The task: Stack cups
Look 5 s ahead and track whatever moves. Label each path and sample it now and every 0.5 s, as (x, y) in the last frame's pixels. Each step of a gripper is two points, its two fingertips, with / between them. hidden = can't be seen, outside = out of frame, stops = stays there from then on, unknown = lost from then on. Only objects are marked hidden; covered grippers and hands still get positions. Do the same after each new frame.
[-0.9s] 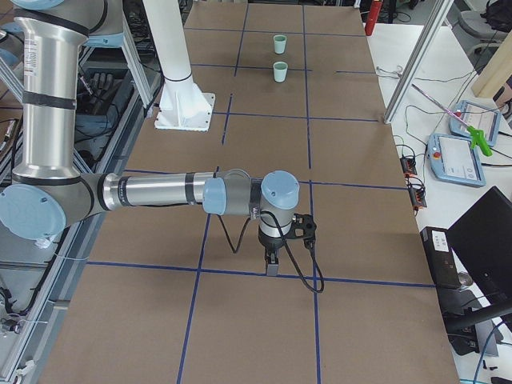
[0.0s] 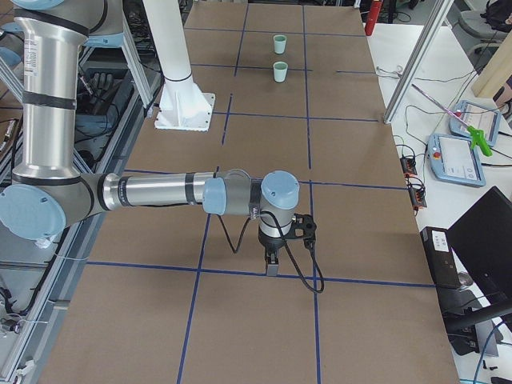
pale green cup: (280, 44) (280, 44) (280, 44) (280, 44) (280, 44) (281, 43) (285, 41) (287, 41) (284, 51) (282, 56) (281, 57)
right gripper: outside outside outside outside (281, 37)/(280, 33) (280, 38)/(280, 35) (283, 36)/(282, 33) (284, 36)/(283, 34) (281, 45)/(280, 43) (279, 50)/(277, 49) (278, 52)/(275, 51)

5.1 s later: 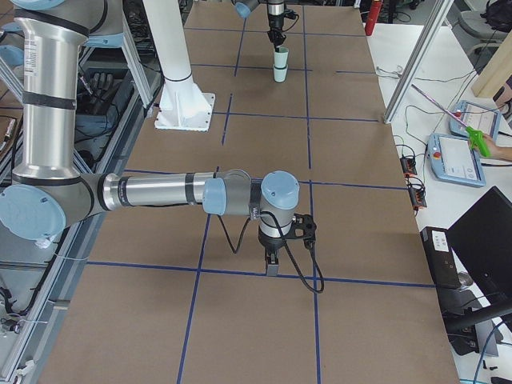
pale green cup: (281, 58) (281, 62) (281, 66) stops
right gripper: (278, 52)/(275, 51) (284, 42)/(280, 39) (289, 31)/(284, 28) (294, 24)/(287, 19) outside outside outside outside outside outside outside

